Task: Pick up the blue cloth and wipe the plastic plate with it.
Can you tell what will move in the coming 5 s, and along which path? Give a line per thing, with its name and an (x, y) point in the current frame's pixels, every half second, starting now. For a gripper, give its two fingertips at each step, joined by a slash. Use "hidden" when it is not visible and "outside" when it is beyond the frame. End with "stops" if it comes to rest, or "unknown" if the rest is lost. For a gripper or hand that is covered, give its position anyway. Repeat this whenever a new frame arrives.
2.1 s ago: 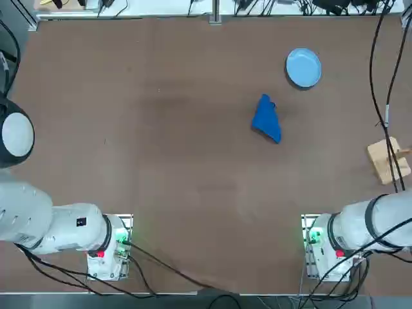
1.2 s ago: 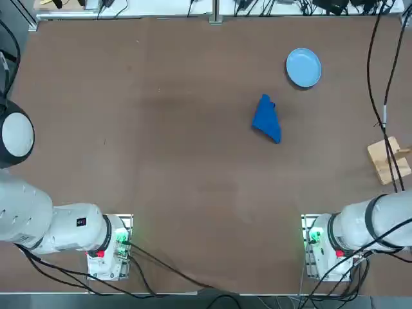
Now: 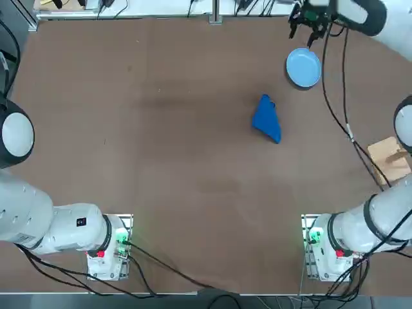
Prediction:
right gripper: (291, 37)/(309, 46) (276, 59)/(292, 67) (268, 74)/(284, 82) (264, 86)/(279, 94) (260, 97)/(275, 105) (258, 102)/(273, 109) (256, 106)/(271, 113) (256, 106)/(271, 113) (257, 107)/(270, 114) (257, 109)/(270, 114) (260, 108)/(267, 111)

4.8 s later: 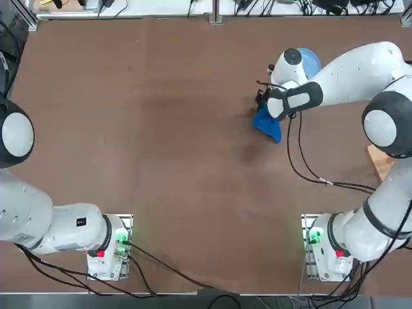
blue cloth: (267, 120) (266, 119) (271, 112) (279, 92) (291, 78) (305, 67) (319, 56) (318, 56) (317, 55) (315, 57) (314, 61)
right gripper: (259, 109)/(267, 113) (261, 107)/(266, 110) (268, 97)/(272, 99) (279, 77)/(283, 79) (292, 63)/(296, 65) (305, 52)/(309, 53) (318, 41)/(322, 42) (317, 41)/(321, 43) (316, 42)/(320, 43) (315, 45)/(319, 46) (314, 49)/(317, 50)

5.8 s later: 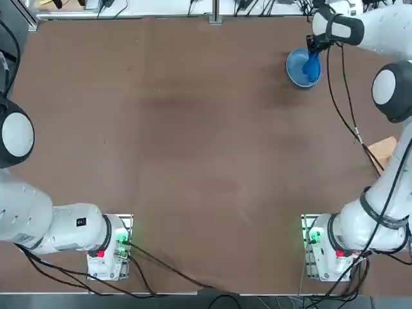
blue cloth: (312, 66) (310, 70) (309, 72) (308, 74) (301, 73) (297, 68) (300, 63) (306, 63) (307, 67) (304, 71) (298, 67)
right gripper: (311, 55)/(315, 56) (309, 61)/(313, 62) (308, 65)/(312, 66) (306, 69)/(311, 70) (298, 67)/(303, 68) (294, 61)/(299, 62) (299, 56)/(304, 57) (304, 56)/(309, 57) (304, 60)/(308, 62) (300, 65)/(304, 66) (295, 60)/(299, 62)

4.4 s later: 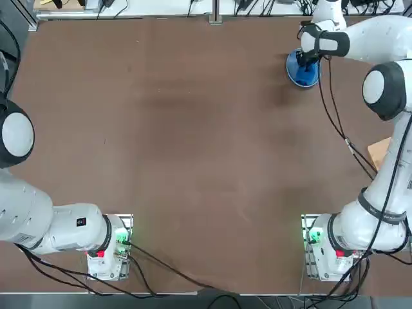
blue cloth: (306, 72) (297, 70) (300, 60) (308, 62) (311, 71) (303, 73) (302, 66) (301, 60) (310, 64) (306, 70) (301, 65)
right gripper: (302, 66)/(306, 67) (294, 63)/(298, 64) (299, 52)/(304, 53) (306, 55)/(311, 56) (308, 64)/(312, 65) (299, 68)/(303, 69) (299, 59)/(304, 61) (299, 51)/(304, 52) (308, 56)/(313, 57) (302, 62)/(306, 63) (298, 56)/(303, 58)

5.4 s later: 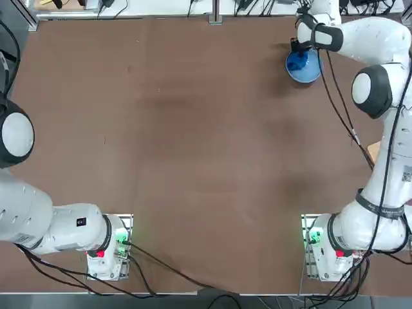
blue cloth: (297, 61) (300, 60) (305, 68) (302, 69) (303, 66) (303, 61) (302, 52) (297, 49) (288, 52) (275, 62) (272, 85)
right gripper: (295, 52)/(300, 53) (299, 52)/(304, 53) (302, 58)/(306, 59) (298, 59)/(303, 61) (301, 53)/(305, 55) (303, 45)/(307, 46) (302, 36)/(306, 37) (298, 32)/(302, 33) (289, 36)/(293, 37) (276, 46)/(281, 48) (272, 69)/(277, 70)

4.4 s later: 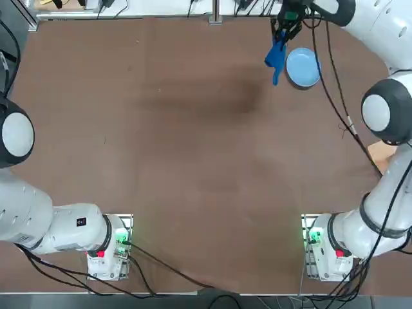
blue cloth: (276, 57) (273, 79) (270, 100) (270, 112) (269, 124) stops
right gripper: (277, 41)/(282, 42) (273, 63)/(278, 65) (270, 84)/(275, 85) (269, 98)/(274, 99) (268, 112)/(273, 114) (265, 114)/(274, 116) (261, 112)/(276, 115) (274, 82)/(290, 85) (293, 54)/(310, 55) (312, 38)/(330, 36) (327, 15)/(348, 15)

